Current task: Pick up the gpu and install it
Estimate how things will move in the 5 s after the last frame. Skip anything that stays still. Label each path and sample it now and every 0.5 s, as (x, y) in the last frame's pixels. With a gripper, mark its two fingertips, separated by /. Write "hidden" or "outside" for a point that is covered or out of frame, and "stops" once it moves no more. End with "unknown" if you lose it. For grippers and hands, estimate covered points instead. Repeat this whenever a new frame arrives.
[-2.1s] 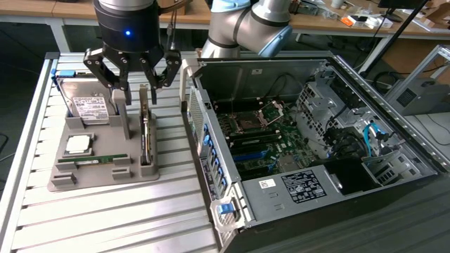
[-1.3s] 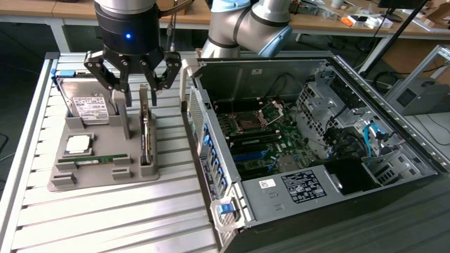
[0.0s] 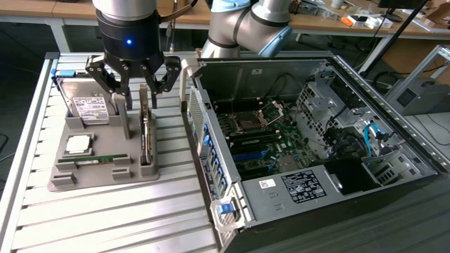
gripper: (153, 104)/(131, 105) (153, 106)/(131, 106) (153, 107)/(131, 108) (153, 108)/(131, 109) (153, 109)/(131, 110) (153, 110)/(132, 111) (153, 111)/(132, 112) (153, 112)/(132, 113) stops

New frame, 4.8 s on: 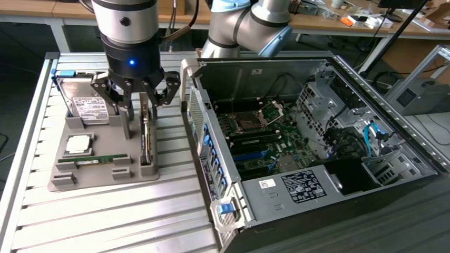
gripper: (154, 115)/(132, 116) (154, 116)/(133, 117) (154, 118)/(133, 119) (154, 119)/(133, 120) (154, 120)/(133, 121) (154, 121)/(133, 122) (154, 122)/(134, 123) (154, 123)/(134, 124) stops

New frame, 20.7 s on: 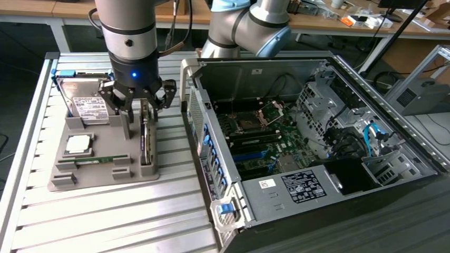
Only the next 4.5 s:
gripper: (154, 117)/(132, 119) (154, 118)/(132, 119) (154, 120)/(132, 121) (154, 122)/(133, 124) (154, 126)/(133, 128) (155, 130)/(134, 131) (155, 130)/(134, 131) (154, 131)/(136, 132) (150, 131)/(140, 132) (150, 131)/(140, 132)

